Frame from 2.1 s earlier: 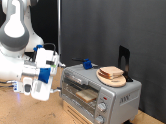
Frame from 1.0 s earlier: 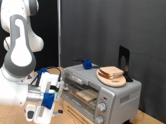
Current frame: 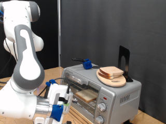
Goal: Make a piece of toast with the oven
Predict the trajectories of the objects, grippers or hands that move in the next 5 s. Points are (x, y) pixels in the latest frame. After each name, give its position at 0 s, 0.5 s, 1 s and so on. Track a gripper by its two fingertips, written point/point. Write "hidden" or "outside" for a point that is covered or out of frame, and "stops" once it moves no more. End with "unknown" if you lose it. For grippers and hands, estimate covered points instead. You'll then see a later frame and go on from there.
gripper: (71, 121)/(76, 105) outside/(79, 111) outside/(80, 114) outside/(84, 111) outside/(88, 116) outside/(92, 117) outside/(94, 116) outside/(97, 115) outside/(99, 113) outside/(100, 114) outside/(100, 117)

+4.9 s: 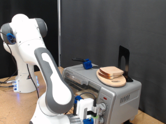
gripper: outside/(100, 116) (100, 123)/(100, 118) (100, 121)/(100, 118) (99, 121)/(100, 118) (99, 121)/(100, 119) (99, 121)/(100, 119) (98, 121)/(100, 119) (98, 121)/(99, 119) (94, 121)/(96, 119) (95, 121)/(96, 119) (95, 120)/(96, 118)

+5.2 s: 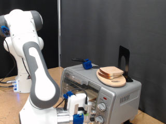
gripper: (94, 117)/(94, 116) (89, 113)/(89, 113) (89, 113)/(89, 113) (88, 116)/(89, 112) (87, 123)/(90, 110) outside/(95, 113) outside/(97, 115) outside/(99, 115) outside/(100, 115) outside/(99, 117) (98, 123)/(98, 122)

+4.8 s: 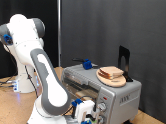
gripper: (98, 123)/(99, 120) (98, 122)/(98, 122) (99, 123)/(99, 123) (98, 122)/(98, 122) (97, 121)/(97, 120) (98, 121)/(98, 121) (98, 120)/(98, 120) (97, 122)/(97, 122) (94, 123)/(94, 123) (82, 118)/(82, 118) (82, 119)/(82, 119)

